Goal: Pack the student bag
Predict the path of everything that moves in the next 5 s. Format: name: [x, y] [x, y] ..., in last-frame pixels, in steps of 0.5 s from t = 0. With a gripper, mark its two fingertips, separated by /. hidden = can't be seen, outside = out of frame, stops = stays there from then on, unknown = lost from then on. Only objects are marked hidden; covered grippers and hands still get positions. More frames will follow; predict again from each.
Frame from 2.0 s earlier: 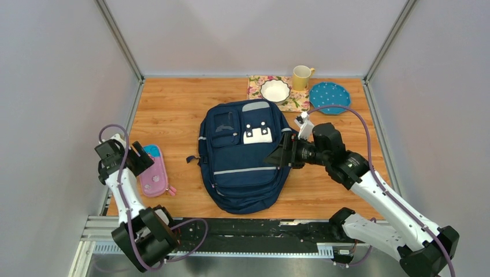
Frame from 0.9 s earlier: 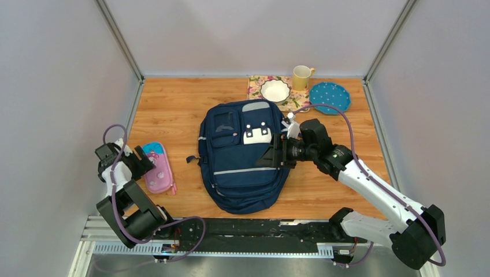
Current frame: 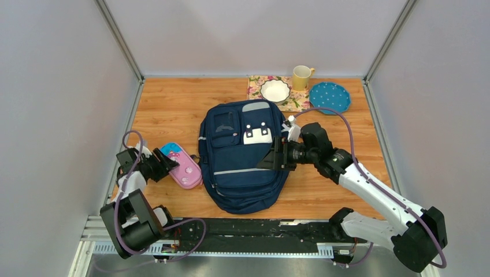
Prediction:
navy blue backpack: [244, 155] [244, 155] [244, 155] [244, 155] [246, 155] [250, 155] [254, 155] [258, 154] stops
pink and blue pencil case: [181, 165] [182, 162] [184, 158] [185, 158] [191, 158] [198, 160] [203, 159] [208, 158] [210, 158] [206, 162] [204, 165]
robot's left gripper: [171, 171]/[178, 165] [170, 162]/[170, 162] [168, 162]/[176, 157] [168, 160]/[178, 155] [182, 161]/[190, 158] [190, 165]/[195, 160] [194, 165]/[198, 163] [200, 162]/[200, 162] [199, 160]/[199, 160] [197, 158]/[197, 158] [187, 167]/[199, 163]
robot's right gripper: [257, 165]/[269, 166] [258, 165]/[269, 165] [259, 167]/[270, 168] [258, 167]/[269, 168] [257, 167]/[268, 168] [257, 167]/[268, 169] [254, 170]/[266, 172] [251, 171]/[263, 173] [249, 174]/[261, 175] [245, 176]/[257, 177] [226, 176]/[240, 175]

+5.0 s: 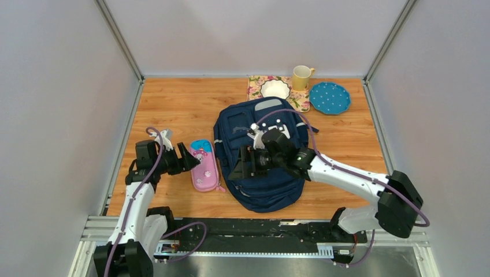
pink and blue pencil case: [204, 165] [203, 165] [202, 165] [202, 164] [203, 163] [206, 161] [209, 159] [211, 156] [214, 154] [219, 153] [252, 145]
robot's left gripper: [187, 165]/[200, 162] [186, 173]/[198, 167] [189, 176]/[200, 170] [194, 171]/[201, 166] [194, 168]/[199, 165] [199, 165]/[199, 165] [201, 162]/[201, 162] [201, 158]/[202, 158] [204, 157]/[205, 157] [207, 155]/[207, 155] [202, 152]/[207, 151]
robot's right gripper: [229, 177]/[243, 176] [209, 177]/[225, 176] [202, 174]/[218, 174] [201, 176]/[213, 177] [202, 176]/[211, 177] [203, 175]/[213, 177] [205, 174]/[216, 175] [206, 173]/[217, 173] [208, 168]/[219, 167] [211, 155]/[215, 155] [232, 150]/[237, 150]

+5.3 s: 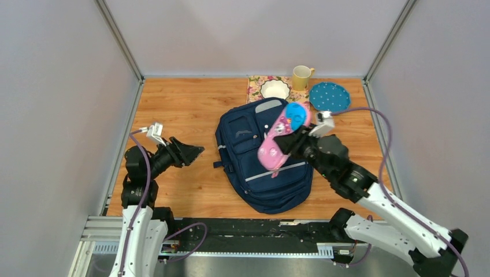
navy blue backpack: [266, 155] [266, 155] [261, 155] [254, 153] [251, 152] [247, 152] stops
pink and blue pencil case: [284, 136] [344, 143] [317, 159] [310, 161] [310, 162] [309, 164] [305, 167] [299, 170] [294, 174] [285, 183] [268, 180]
robot's left gripper: [195, 148]/[203, 147] [212, 157]/[222, 158] [210, 158]/[221, 160] [234, 158]/[246, 170] [259, 167]/[268, 183] [259, 164]/[270, 178] [263, 173]/[263, 173] [265, 168]/[265, 168] [264, 161]/[264, 161] [262, 155]/[262, 155] [262, 152]/[262, 152]
robot's right gripper: [275, 138]/[281, 139] [338, 142]/[346, 147] [309, 159]/[316, 162] [294, 163]/[301, 165] [302, 165]/[309, 167] [301, 166]/[307, 168] [301, 166]/[308, 168] [298, 166]/[304, 168] [286, 175]/[290, 177] [276, 184]/[279, 187] [257, 184]/[260, 187]

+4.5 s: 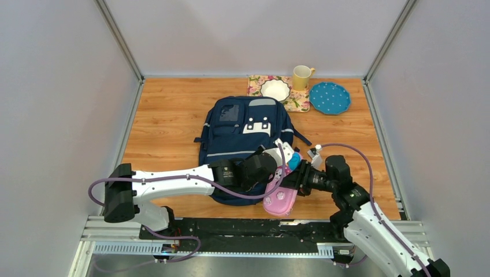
pink and blue pencil case: [285, 183] [268, 180] [260, 170] [260, 168] [260, 167] [260, 167] [259, 161] [265, 161] [263, 158] hidden [260, 164]
robot's left gripper: [262, 155]/[262, 155] [262, 152]/[262, 152] [248, 145]/[260, 157] [222, 160]/[234, 175] [233, 163]/[242, 181] [237, 166]/[237, 166] [253, 159]/[253, 159] [247, 159]/[247, 159] stops
robot's right gripper: [276, 184]/[279, 187] [257, 184]/[260, 187] [251, 167]/[253, 170] [251, 165]/[254, 168] [251, 165]/[255, 168] [251, 164]/[255, 167] [253, 146]/[256, 150] [261, 151]/[267, 158] [260, 151]/[262, 153] [254, 143]/[258, 151] [274, 164]/[281, 171]

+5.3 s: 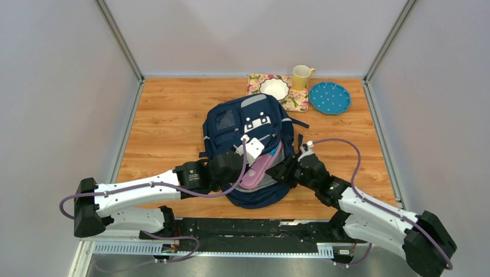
navy blue backpack: [250, 149] [250, 149] [250, 149] [251, 149] [252, 149] [252, 149] [252, 149] [253, 149] [259, 150] stops
robot's left gripper: [248, 160]/[248, 160] [250, 161]/[250, 161] [251, 161]/[251, 161] [240, 161]/[253, 175] [199, 160]/[213, 160] [211, 164]/[221, 161] [218, 167]/[223, 165] [222, 164]/[222, 164] [236, 169]/[236, 169] [242, 168]/[242, 168] [241, 166]/[241, 166]
robot's right gripper: [266, 171]/[272, 176] [251, 154]/[251, 154] [263, 151]/[269, 157] [293, 168]/[304, 176] [286, 170]/[298, 176] [285, 170]/[297, 176] [283, 171]/[293, 176] [272, 180]/[281, 183] [251, 197]/[261, 197] [242, 197]/[250, 196] [242, 186]/[251, 187]

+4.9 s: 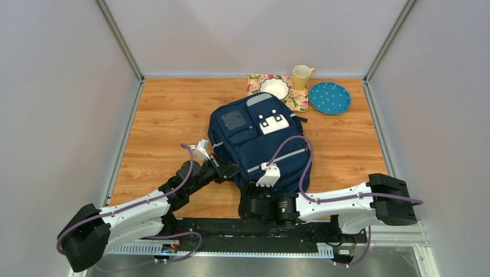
robot's left gripper: [242, 167]/[242, 167] [243, 165]/[243, 165] [242, 163]/[242, 163] [242, 165]/[242, 165] [241, 165]/[241, 165] [242, 166]/[242, 166] [242, 167]/[242, 167] [242, 167]/[242, 167] [238, 166]/[238, 166] [229, 166]/[229, 166] [217, 163]/[223, 160]
robot's right gripper: [242, 187]/[251, 188] [245, 178]/[254, 180] [252, 177]/[252, 177] [250, 188]/[250, 188] [251, 192]/[251, 192] [251, 195]/[257, 194] [243, 190]/[250, 191] [245, 187]/[247, 187] [247, 188]/[247, 188] [258, 195]/[258, 195] [273, 193]/[273, 193]

